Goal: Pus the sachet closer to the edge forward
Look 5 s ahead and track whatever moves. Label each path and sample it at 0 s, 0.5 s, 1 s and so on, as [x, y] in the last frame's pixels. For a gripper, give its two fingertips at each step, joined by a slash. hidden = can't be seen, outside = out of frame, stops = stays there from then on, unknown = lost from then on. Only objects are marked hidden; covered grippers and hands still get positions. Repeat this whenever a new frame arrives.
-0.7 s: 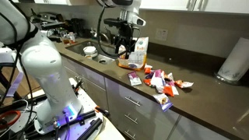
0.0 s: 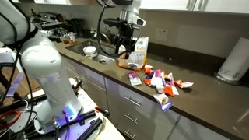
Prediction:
gripper: [126, 59]/[117, 54] [133, 59]/[125, 54] [157, 67]/[150, 61] [167, 78]/[163, 72] [167, 79]/[163, 73] [164, 86]/[166, 80] [159, 93]/[166, 89] [156, 91]/[165, 87] [149, 92]/[158, 88] [138, 93]/[149, 89] [138, 93]/[151, 89]

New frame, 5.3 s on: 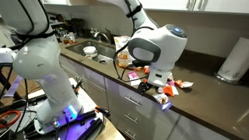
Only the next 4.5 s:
purple and white snack sachet: [163, 102] [163, 102] [164, 101] [163, 101] [166, 99] [169, 93] [170, 87] [169, 81] [170, 87] [172, 94]
orange and white snack sachet: [166, 90] [166, 90] [166, 90] [166, 90] [166, 89] [166, 86] [163, 83] stops
gripper: [142, 95]/[155, 90] [149, 96]/[161, 90] [153, 100]/[164, 93] [157, 102]/[164, 97] [162, 99]/[165, 96] [166, 92]/[168, 90] [167, 84]/[169, 82] [164, 78]/[166, 75] [165, 84]/[168, 76] [169, 81]/[172, 73]

